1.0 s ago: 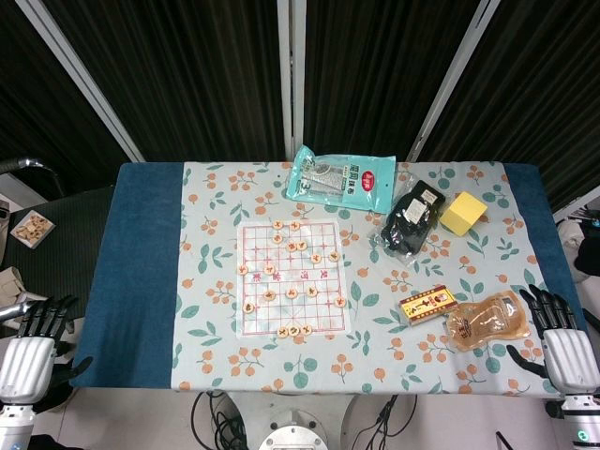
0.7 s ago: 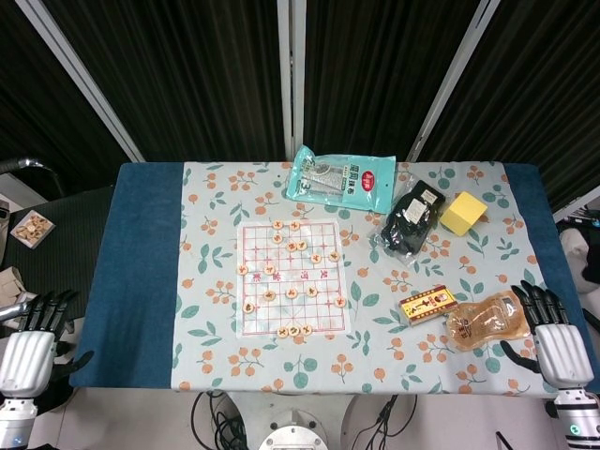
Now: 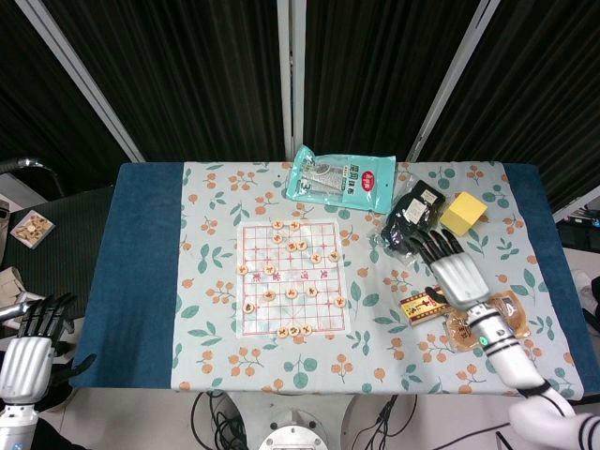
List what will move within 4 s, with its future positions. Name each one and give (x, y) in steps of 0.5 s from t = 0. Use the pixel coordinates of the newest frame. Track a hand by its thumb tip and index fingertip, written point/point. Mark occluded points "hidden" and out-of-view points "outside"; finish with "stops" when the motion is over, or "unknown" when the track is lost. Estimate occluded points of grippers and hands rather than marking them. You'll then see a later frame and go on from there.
left robot hand: (95, 355)/(76, 296) (93, 361)/(72, 301) (83, 361)/(59, 301) (76, 363)/(52, 304) (78, 362)/(53, 303) (76, 362)/(50, 303) (73, 361)/(45, 304) (76, 361)/(49, 303) (78, 362)/(52, 303)
right robot hand: (427, 289)/(411, 239) (352, 268)/(332, 231) (337, 263)/(323, 235) (337, 262)/(328, 247) (336, 262)/(330, 251) (331, 262)/(324, 251) (329, 262)/(318, 244) (344, 261)/(330, 226) (368, 260)/(354, 215)

